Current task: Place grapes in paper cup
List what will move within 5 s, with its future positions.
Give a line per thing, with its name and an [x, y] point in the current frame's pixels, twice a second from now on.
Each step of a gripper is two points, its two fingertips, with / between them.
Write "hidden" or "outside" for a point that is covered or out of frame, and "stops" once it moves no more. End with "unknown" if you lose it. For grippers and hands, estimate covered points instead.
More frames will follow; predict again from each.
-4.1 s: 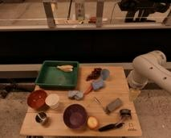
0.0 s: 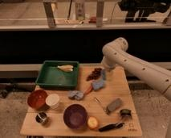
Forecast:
robot's right gripper: [109, 78]/[102, 62] [106, 76]/[100, 61] [104, 75]/[97, 61] [102, 75]/[95, 60] [101, 74]/[93, 60] [99, 74]/[91, 61] [98, 75]/[90, 61] [96, 75]/[89, 62] [95, 77]/[88, 64] [95, 78]/[88, 66] [95, 79]/[87, 67]

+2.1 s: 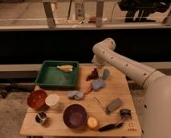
robot's right gripper: [100, 74]/[93, 60] [98, 74]/[91, 61] [97, 75]/[90, 61] [96, 76]/[89, 63] [95, 77]/[88, 64] [95, 78]/[87, 66] [95, 79]/[87, 67] [95, 80]/[87, 68] [95, 80]/[86, 69] [95, 78]/[87, 67] [96, 77]/[88, 67]

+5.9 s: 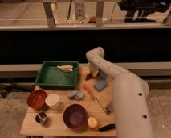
bunch of dark red grapes: [93, 74] [91, 72] [88, 71] [76, 76] [64, 82] [61, 87] [57, 90] [55, 93] [54, 96] [53, 99] [53, 99]
robot's right gripper: [93, 72]/[92, 72] [89, 68]/[89, 67] [86, 66]/[86, 66] [77, 70]/[76, 69] [65, 77]/[64, 77] [61, 83]/[60, 83] [58, 85]/[56, 85] [54, 89]/[53, 89] [52, 94]/[50, 94] [52, 95]/[50, 95] [52, 96]/[51, 96]

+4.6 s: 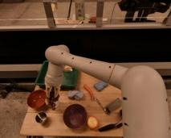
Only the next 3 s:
robot's right gripper: [52, 95]/[50, 95] [52, 96]/[51, 96] [55, 96]/[47, 96] [61, 95]/[41, 95] [59, 94]/[44, 94] [58, 94]/[46, 93] [58, 94]/[46, 93]

